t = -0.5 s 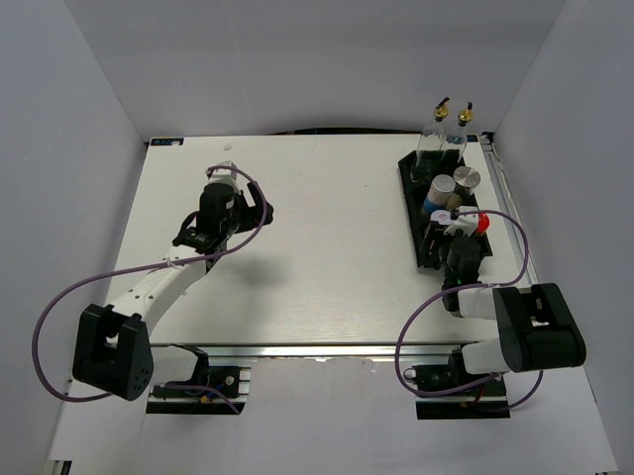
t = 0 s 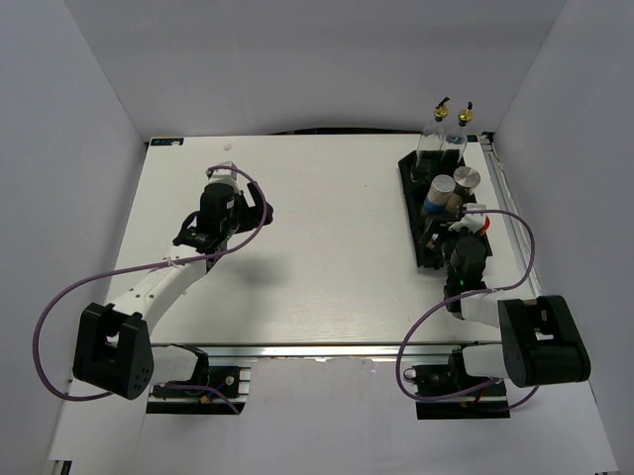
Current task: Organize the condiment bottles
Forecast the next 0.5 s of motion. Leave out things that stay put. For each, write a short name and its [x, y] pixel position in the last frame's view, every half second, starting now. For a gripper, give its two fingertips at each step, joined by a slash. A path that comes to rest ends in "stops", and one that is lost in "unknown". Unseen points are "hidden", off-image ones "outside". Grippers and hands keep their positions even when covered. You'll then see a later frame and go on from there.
robot's right gripper: [429, 217]/[457, 220] [440, 202]/[472, 208]

